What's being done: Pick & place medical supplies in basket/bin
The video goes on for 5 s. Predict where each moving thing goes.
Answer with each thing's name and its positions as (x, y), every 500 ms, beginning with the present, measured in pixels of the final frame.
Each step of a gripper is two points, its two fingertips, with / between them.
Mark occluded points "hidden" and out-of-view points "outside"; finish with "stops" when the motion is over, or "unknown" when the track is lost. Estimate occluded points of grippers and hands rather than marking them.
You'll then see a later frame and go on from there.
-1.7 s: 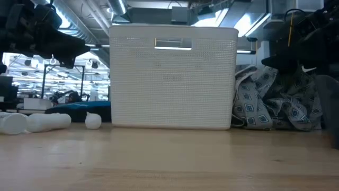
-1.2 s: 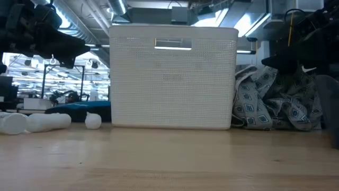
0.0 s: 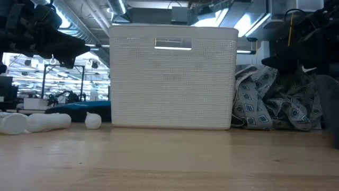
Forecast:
robot's left gripper: (88, 55)/(84, 50) (88, 55)/(84, 50) (88, 55)/(84, 50) (93, 45)/(90, 41) (94, 31)/(92, 26) (94, 23)/(91, 18) (94, 29)/(91, 23) (98, 40)/(93, 32) (95, 52)/(88, 47) (67, 81)/(58, 77) (31, 112)/(11, 113)
robot's right gripper: (275, 58)/(261, 65) (270, 49)/(259, 57) (269, 36)/(258, 45) (268, 24)/(260, 32) (273, 11)/(264, 18) outside/(275, 5) outside outside outside outside outside/(273, 1)

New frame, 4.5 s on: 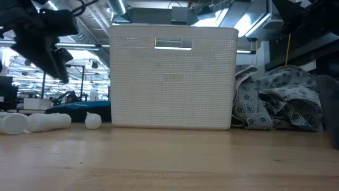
robot's left gripper: (67, 81)/(58, 77) (31, 112)/(11, 113) (16, 112)/outside (10, 128)/outside outside outside outside outside outside outside (76, 52)/(81, 47)
robot's right gripper: outside outside/(273, 1) outside/(272, 2) outside/(271, 3) outside/(271, 3) outside/(270, 5) outside/(270, 6) outside/(272, 4) (270, 6)/(269, 18) (268, 9)/(265, 23) (262, 23)/(261, 37)

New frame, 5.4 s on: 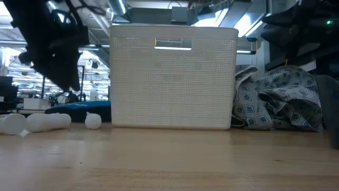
large white gauze roll: (48, 123) (44, 123) (34, 123) (25, 113) (21, 101) hidden hidden hidden hidden hidden hidden
yellowish bottle with white cap: (11, 124) (10, 124) (7, 124) (4, 124) stops
robot's left gripper: (69, 90)/(78, 90) (57, 113)/(67, 114) (43, 127)/(53, 131) (45, 126)/(47, 128) (51, 93)/(51, 93) outside outside outside (36, 62)/(6, 59) (82, 92)/(59, 103) (97, 111)/(76, 123)
robot's right gripper: (262, 22)/(261, 36) (266, 14)/(264, 28) stops

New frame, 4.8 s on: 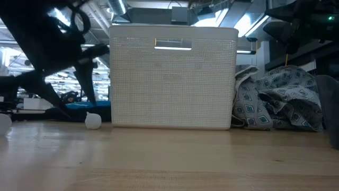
small white gauze roll: (93, 121) (93, 121) (91, 121) (77, 93) hidden hidden hidden hidden hidden hidden hidden
robot's left gripper: (94, 104)/(74, 117) (106, 113)/(87, 125) (98, 122)/(87, 128) (88, 105)/(83, 107) outside outside outside outside outside outside outside

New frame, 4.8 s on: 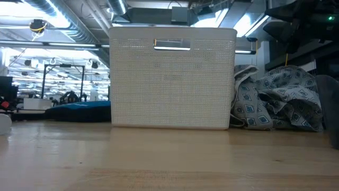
yellowish bottle with white cap: (3, 124) (3, 124) (3, 124) (3, 124) (3, 124) (3, 124) (3, 124) (4, 124) (8, 124) (12, 123) (94, 74)
robot's left gripper: outside outside (80, 25)/(80, 29) (38, 46)/(27, 48) (20, 60)/(4, 60) (3, 92)/outside outside outside (9, 125)/outside (14, 125)/(2, 126) (106, 73)/(97, 71)

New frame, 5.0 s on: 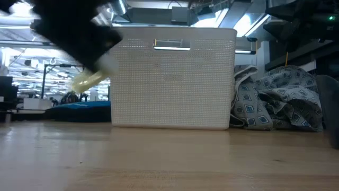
yellowish bottle with white cap: (94, 74) (171, 34) (252, 33) (318, 32) hidden (314, 94) (228, 115) (190, 106) (213, 122) (220, 130) (219, 131)
dark grey translucent bin: (331, 109) (331, 109) (331, 109) (331, 109) (331, 109) (310, 116) (265, 120) (247, 121) stops
robot's left gripper: (106, 73)/(97, 71) (179, 30)/(176, 27) (269, 6)/(268, 4) outside outside (315, 99)/(316, 103) (246, 116)/(240, 117) (197, 110)/(188, 108) (231, 104)/(221, 106) (251, 34)/(248, 36) outside

